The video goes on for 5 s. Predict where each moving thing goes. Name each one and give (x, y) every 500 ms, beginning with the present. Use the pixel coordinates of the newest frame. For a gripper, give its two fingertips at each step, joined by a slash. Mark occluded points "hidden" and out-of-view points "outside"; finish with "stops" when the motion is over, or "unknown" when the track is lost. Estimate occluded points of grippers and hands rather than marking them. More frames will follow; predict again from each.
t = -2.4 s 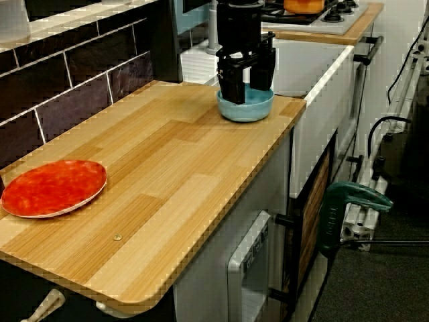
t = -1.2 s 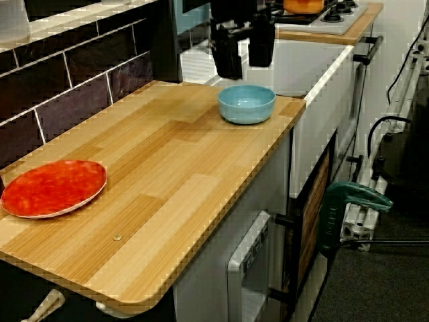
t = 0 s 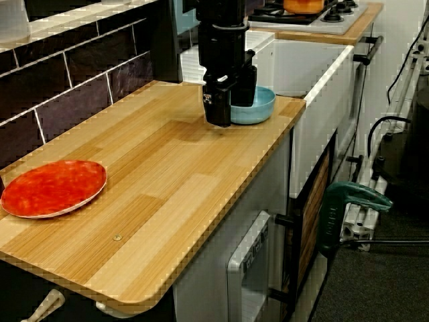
light blue bowl: (247, 105) (243, 112) (239, 119) (212, 135) (181, 155) (167, 173) (153, 191) (155, 192) stops
black robot gripper: (220, 125)/(242, 105) (218, 132)/(235, 116) (217, 139)/(228, 127) (192, 159)/(200, 148) (161, 188)/(170, 173) (147, 215)/(156, 193) (132, 241)/(143, 213) (122, 228)/(146, 192) (111, 226)/(145, 182) (98, 241)/(138, 193) (89, 261)/(130, 212)

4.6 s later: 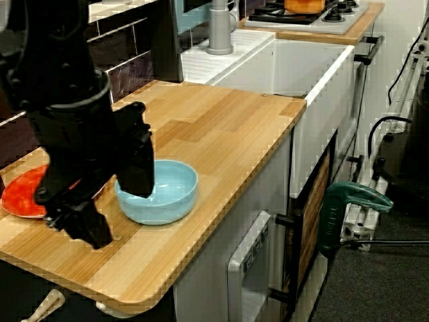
light blue bowl: (157, 192) (157, 192) (168, 184) (194, 163) (214, 144) (233, 126) (244, 115) (245, 114) (246, 113) (244, 112) (243, 111)
black robot gripper: (95, 244)/(136, 195) (88, 265)/(129, 216) (98, 264)/(136, 219) (136, 230)/(166, 194) (160, 198)/(185, 167) (180, 166)/(202, 139) (196, 144)/(219, 121) (206, 138)/(239, 116) (221, 134)/(257, 113) (244, 131)/(275, 113) (266, 129)/(294, 114)

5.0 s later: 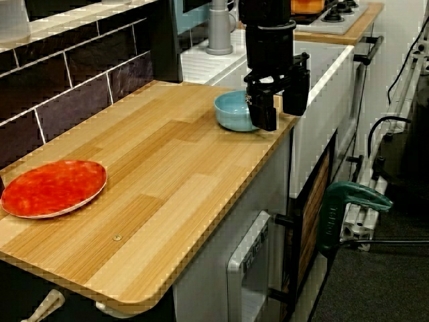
light blue bowl: (243, 111) (228, 106) (213, 101) (207, 99) (206, 98) (206, 98) (206, 98) (205, 100) (202, 107) (200, 115) (196, 122)
black robot gripper: (266, 129)/(294, 114) (248, 127)/(274, 110) (230, 125)/(254, 106) (219, 115)/(242, 95) (211, 99)/(235, 78) (201, 88)/(225, 67) (185, 100)/(209, 81) (175, 111)/(199, 93) (167, 125)/(192, 105) (159, 139)/(186, 116) (144, 158)/(173, 133)

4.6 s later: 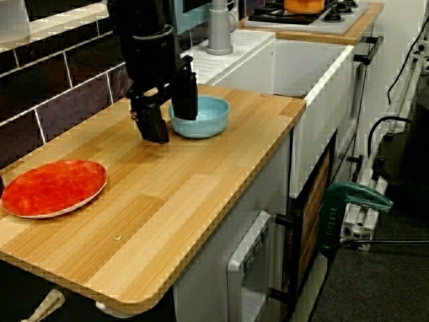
light blue bowl: (199, 117) (195, 123) (192, 127) (192, 127) (192, 127) (192, 127) (193, 133) (194, 149) (194, 164) stops
black robot gripper: (158, 142)/(184, 119) (141, 163)/(170, 136) (140, 165)/(170, 137) (162, 139)/(193, 113) (164, 140)/(194, 115) (161, 147)/(191, 124) (159, 161)/(188, 136) (158, 184)/(186, 152) (158, 207)/(184, 168) (141, 219)/(171, 178) (135, 228)/(167, 188)

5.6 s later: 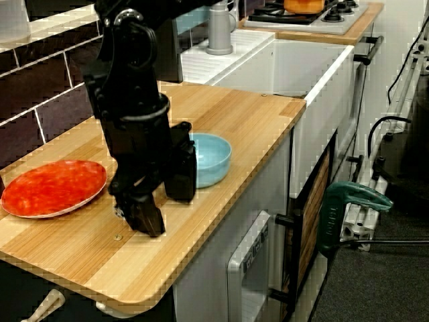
light blue bowl: (196, 160) (219, 140) (237, 125) (247, 117) (257, 109) (257, 109) (257, 109) (257, 109) (255, 108) (251, 106) (235, 101)
black robot gripper: (150, 233)/(180, 199) (169, 193)/(198, 163) (185, 164)/(212, 137) (195, 152)/(219, 127) (206, 140)/(227, 116) (226, 132)/(250, 111) (246, 125)/(273, 106) (267, 118)/(296, 101) (273, 119)/(302, 104) (271, 122)/(299, 107) (250, 120)/(276, 104)

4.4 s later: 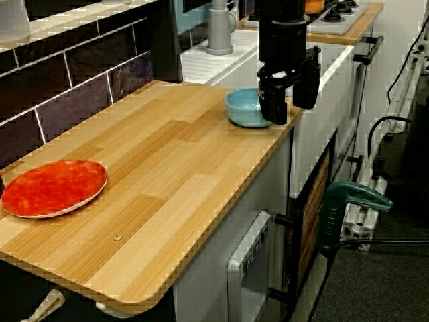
light blue bowl: (254, 107) (238, 102) (224, 98) (213, 97) (202, 96) (202, 96) (202, 96) (202, 96) (204, 102) (206, 110) (207, 114)
black robot gripper: (276, 123)/(304, 108) (255, 120)/(281, 105) (237, 116)/(262, 100) (225, 109)/(249, 92) (212, 103)/(236, 85) (201, 108)/(224, 88) (190, 113)/(213, 92) (179, 118)/(201, 95) (173, 128)/(198, 103) (169, 139)/(196, 111) (166, 146)/(194, 116)

